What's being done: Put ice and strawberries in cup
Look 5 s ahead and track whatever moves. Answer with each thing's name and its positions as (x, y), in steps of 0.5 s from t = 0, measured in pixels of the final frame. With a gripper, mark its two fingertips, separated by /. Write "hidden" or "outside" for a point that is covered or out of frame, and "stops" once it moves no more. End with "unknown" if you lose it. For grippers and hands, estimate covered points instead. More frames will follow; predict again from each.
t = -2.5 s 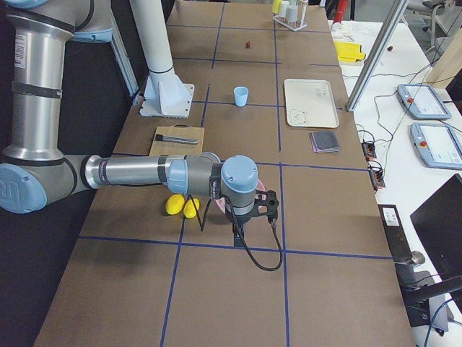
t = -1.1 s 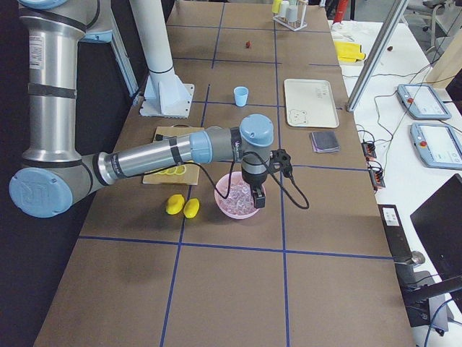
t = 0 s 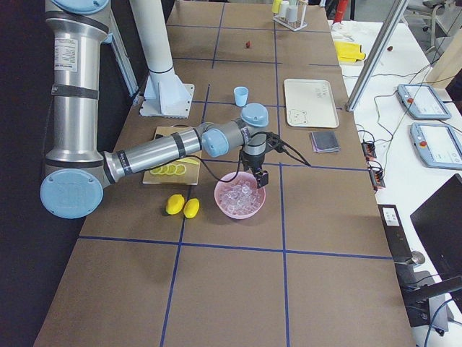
clear ice cube: (252, 193) (252, 193) (252, 193) (252, 193) (253, 190) (256, 184) (259, 177) (258, 158) (254, 132) (250, 107) (243, 88)
left gripper: (258, 187)/(266, 184) (254, 194)/(262, 191) (251, 195)/(258, 193) (250, 194)/(256, 193) (250, 191)/(256, 190) (253, 185)/(259, 184) (257, 179)/(262, 177) (256, 160)/(260, 159) (252, 133)/(257, 132) (248, 107)/(252, 107) (242, 89)/(245, 89)

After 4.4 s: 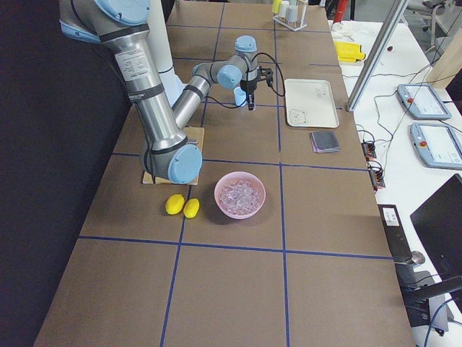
clear ice cube: (251, 109) (244, 90) hidden hidden hidden hidden hidden hidden hidden hidden hidden
left gripper: (249, 110)/(253, 110) (243, 91)/(246, 91) (239, 90)/(243, 90) (237, 91)/(241, 91) (239, 96)/(243, 95) (243, 101)/(247, 101) (247, 106)/(251, 106) (249, 128)/(254, 127) (246, 152)/(252, 152) (241, 176)/(247, 176) (235, 199)/(241, 198)

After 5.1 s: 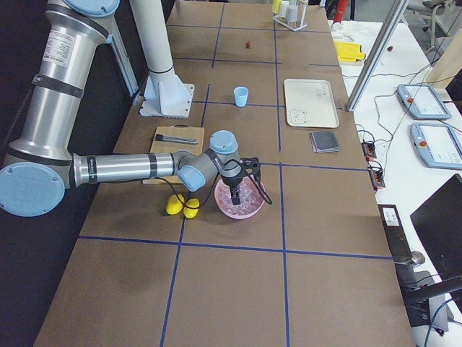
clear ice cube: (240, 207) (240, 207) (240, 207) (241, 207) (242, 205) (245, 197) (254, 171) (262, 145) (261, 123) (251, 105) (240, 87)
left gripper: (233, 205)/(240, 204) (234, 207)/(241, 206) (236, 209)/(242, 208) (237, 208)/(243, 207) (239, 207)/(245, 206) (242, 199)/(248, 198) (251, 173)/(257, 172) (260, 147)/(265, 146) (259, 125)/(264, 124) (249, 106)/(253, 105) (239, 88)/(243, 88)

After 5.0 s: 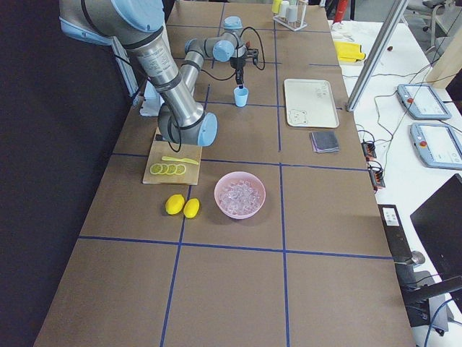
left gripper: (239, 87)/(243, 87) (242, 90)/(245, 90) (244, 93)/(248, 93) (248, 99)/(251, 98) (254, 113)/(259, 112) (256, 136)/(261, 135) (253, 164)/(259, 163) (247, 179)/(253, 178) (241, 194)/(247, 193) (235, 200)/(241, 200) (232, 200)/(238, 200)

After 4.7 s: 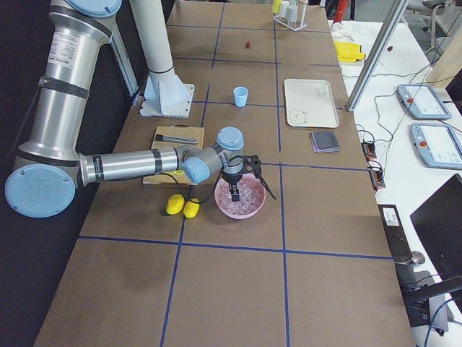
clear ice cube: (234, 199) (234, 199) (234, 199) (234, 196) (235, 193) (238, 185) (250, 155) (255, 125) (249, 97) (242, 85) (239, 87)
left gripper: (232, 201)/(239, 201) (232, 200)/(238, 199) (231, 199)/(237, 198) (231, 196)/(237, 196) (232, 194)/(237, 193) (235, 186)/(241, 185) (247, 156)/(253, 155) (253, 125)/(258, 125) (247, 98)/(251, 97) (241, 86)/(244, 86) (238, 88)/(241, 88)

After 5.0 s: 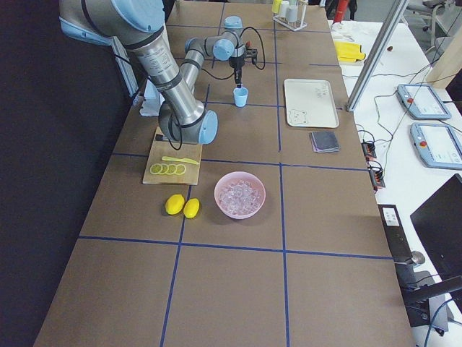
left gripper: (238, 87)/(241, 87) (240, 89)/(243, 89) (248, 93)/(251, 92) (266, 105)/(271, 104) (280, 140)/(287, 138) (272, 176)/(281, 173) (249, 209)/(258, 207) (227, 241)/(236, 241) (222, 248)/(231, 248) stops

